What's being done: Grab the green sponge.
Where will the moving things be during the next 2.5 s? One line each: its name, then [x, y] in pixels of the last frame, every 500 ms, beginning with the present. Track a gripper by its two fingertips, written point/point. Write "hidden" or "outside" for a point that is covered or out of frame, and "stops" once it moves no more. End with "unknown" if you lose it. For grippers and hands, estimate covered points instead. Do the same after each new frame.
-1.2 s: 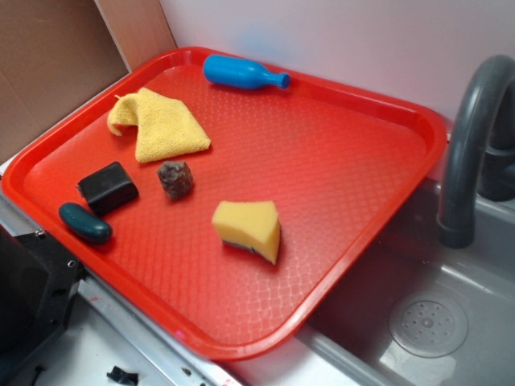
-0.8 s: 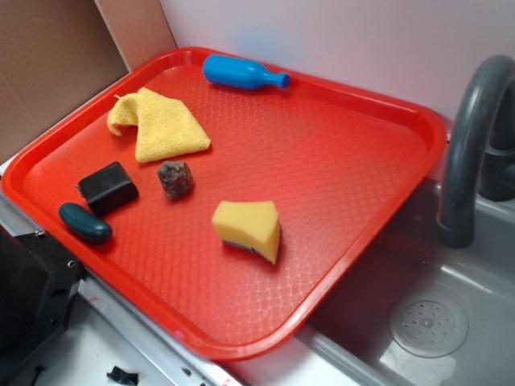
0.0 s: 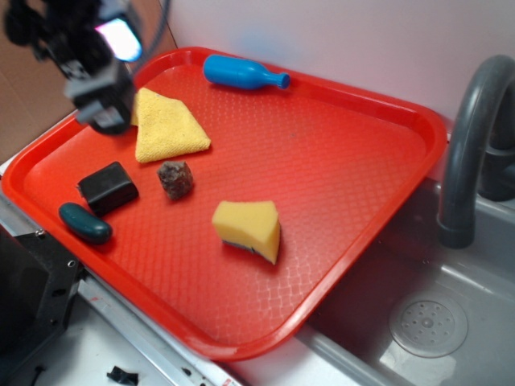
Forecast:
yellow sponge with dark green scouring side: [249, 230] [249, 230] [250, 229] [252, 228] [211, 160] [160, 75]
robot's right gripper: [138, 49]/[135, 99] [222, 125]/[199, 179] [250, 192]/[227, 244] [255, 212]/[239, 255] [237, 191]/[232, 218] [154, 93]/[168, 113]

